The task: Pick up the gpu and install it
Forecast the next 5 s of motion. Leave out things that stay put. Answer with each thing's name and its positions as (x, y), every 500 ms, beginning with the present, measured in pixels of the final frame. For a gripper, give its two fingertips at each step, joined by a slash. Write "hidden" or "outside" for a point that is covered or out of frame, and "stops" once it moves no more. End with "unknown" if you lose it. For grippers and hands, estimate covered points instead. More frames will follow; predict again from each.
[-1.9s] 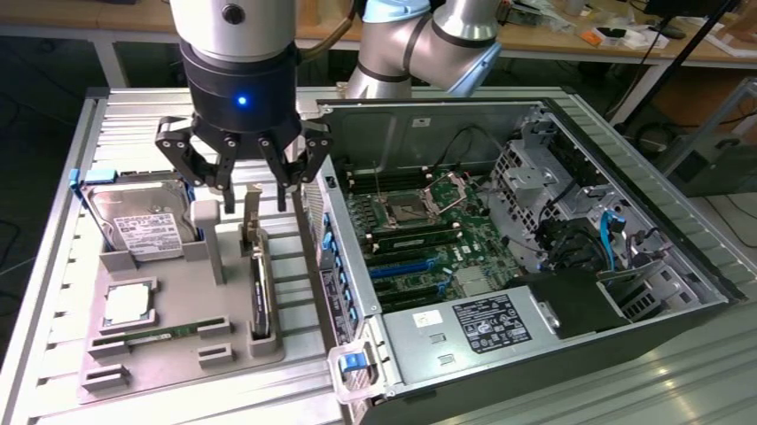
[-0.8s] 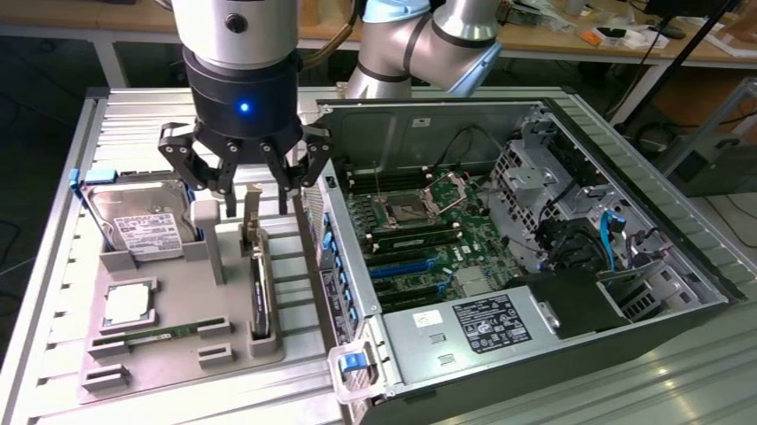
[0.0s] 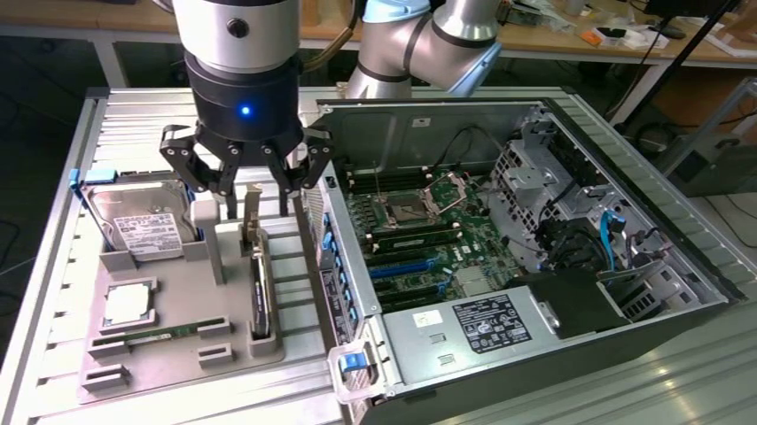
gripper: (280, 208)/(234, 210) (280, 209)/(235, 211) (281, 210)/(235, 212) (281, 211)/(236, 214) (281, 213)/(236, 216) (281, 215)/(236, 217) (281, 217)/(236, 219) (281, 218)/(237, 220) stops

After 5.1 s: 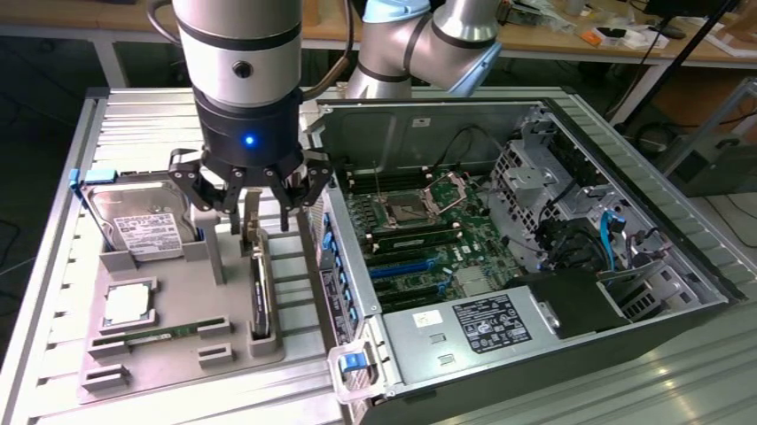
gripper: (281, 223)/(237, 225) (281, 224)/(238, 227) (281, 226)/(238, 229) (281, 234)/(239, 236) (281, 239)/(240, 242) (281, 241)/(240, 244) stops

